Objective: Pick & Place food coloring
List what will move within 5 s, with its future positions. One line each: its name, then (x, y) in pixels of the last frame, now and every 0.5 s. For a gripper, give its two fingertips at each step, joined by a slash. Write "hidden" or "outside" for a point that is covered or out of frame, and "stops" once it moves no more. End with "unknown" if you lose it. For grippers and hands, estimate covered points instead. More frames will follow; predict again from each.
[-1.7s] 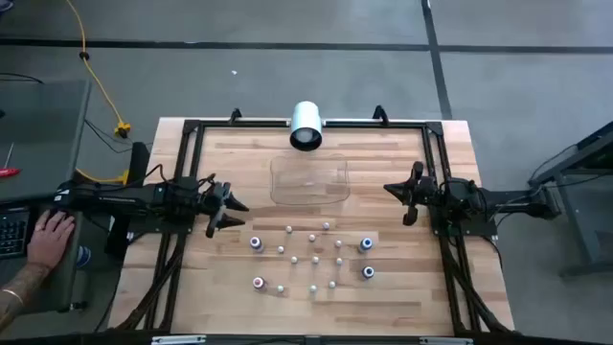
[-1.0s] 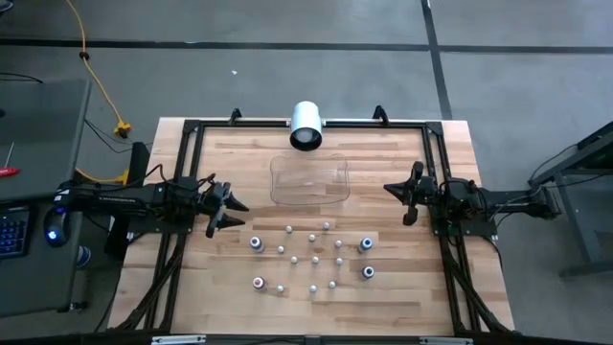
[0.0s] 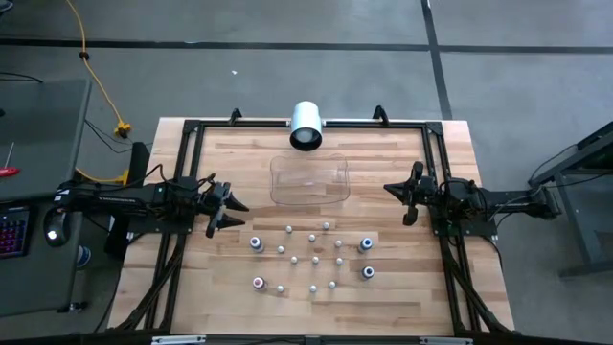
robot's right gripper: (383, 187)/(383, 187) (383, 187)/(383, 187) (383, 187)/(383, 187) (383, 186)/(383, 186) (383, 198)/(383, 197) (383, 188)/(384, 185) (365, 190)/(364, 181) (352, 200)/(351, 190) (347, 212)/(347, 200) (342, 213)/(343, 200) (341, 230)/(347, 220)

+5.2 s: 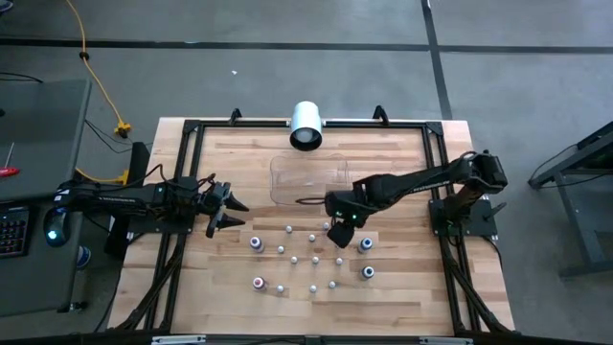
robot's right gripper: (340, 236)/(347, 228) (336, 245)/(343, 236) (338, 245)/(345, 236) (336, 247)/(342, 237) (335, 246)/(341, 237) (336, 249)/(342, 240) (338, 248)/(341, 243) stops

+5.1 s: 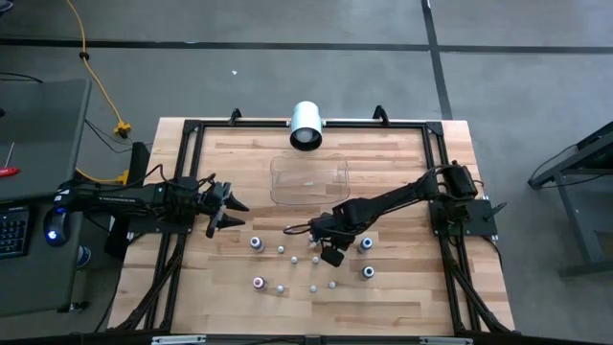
robot's right gripper: (339, 245)/(339, 245) (326, 249)/(326, 247) (317, 247)/(316, 237) (315, 244)/(313, 232) (312, 242)/(310, 231) (312, 241)/(311, 234) (311, 242)/(310, 235) (312, 240)/(312, 236) (311, 236)/(311, 233) (311, 191)/(311, 188) (321, 176)/(322, 173)

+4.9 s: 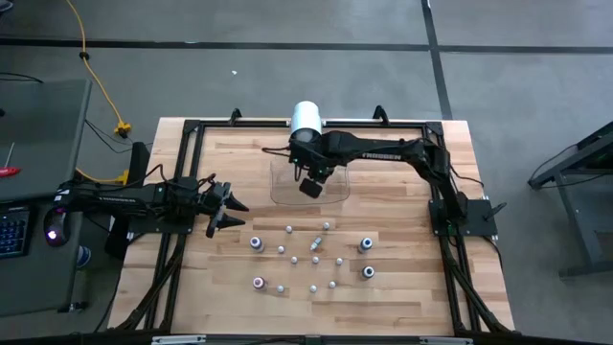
robot's right gripper: (318, 175)/(319, 173) (324, 180)/(326, 178) (326, 177)/(329, 175) (324, 175)/(328, 172) (323, 174)/(328, 169) (325, 176)/(331, 169) (326, 216)/(325, 206) (325, 240)/(319, 231) (321, 248)/(314, 241) stops

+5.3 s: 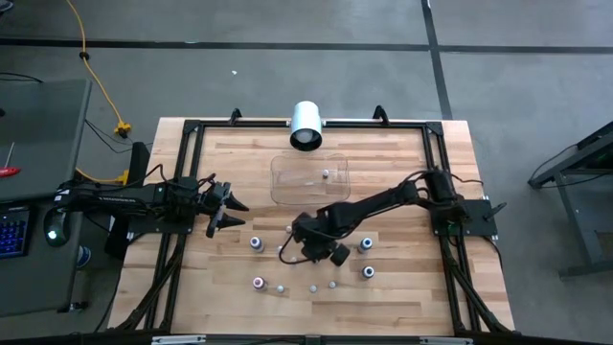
robot's right gripper: (317, 252)/(310, 246) (316, 250)/(309, 243) (317, 251)/(311, 244) (317, 251)/(312, 247) (315, 250)/(312, 247) (308, 244)/(306, 241) (288, 233)/(288, 229) (296, 199)/(297, 196) (299, 175)/(301, 173) (285, 170)/(287, 169) (281, 171)/(283, 169)

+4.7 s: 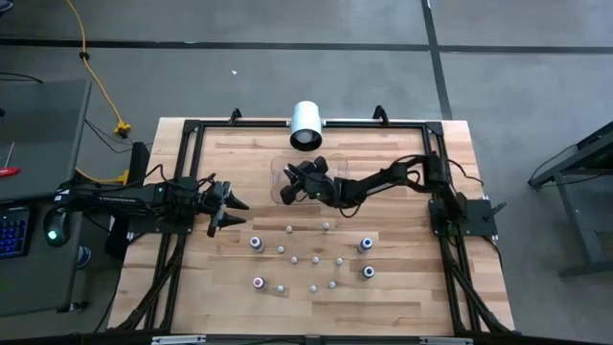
small white-capped food coloring bottle: (286, 170) (284, 169) (283, 169) (283, 170) hidden (278, 193) stops
robot's right gripper: (285, 170)/(287, 168) (280, 171)/(282, 169) (280, 170)/(283, 168) (280, 170)/(283, 167) (278, 170)/(283, 165) (281, 172)/(286, 166) (311, 202)/(312, 194) (338, 237)/(336, 229) (329, 234)/(329, 227) (325, 233)/(329, 227) (322, 232)/(330, 224)

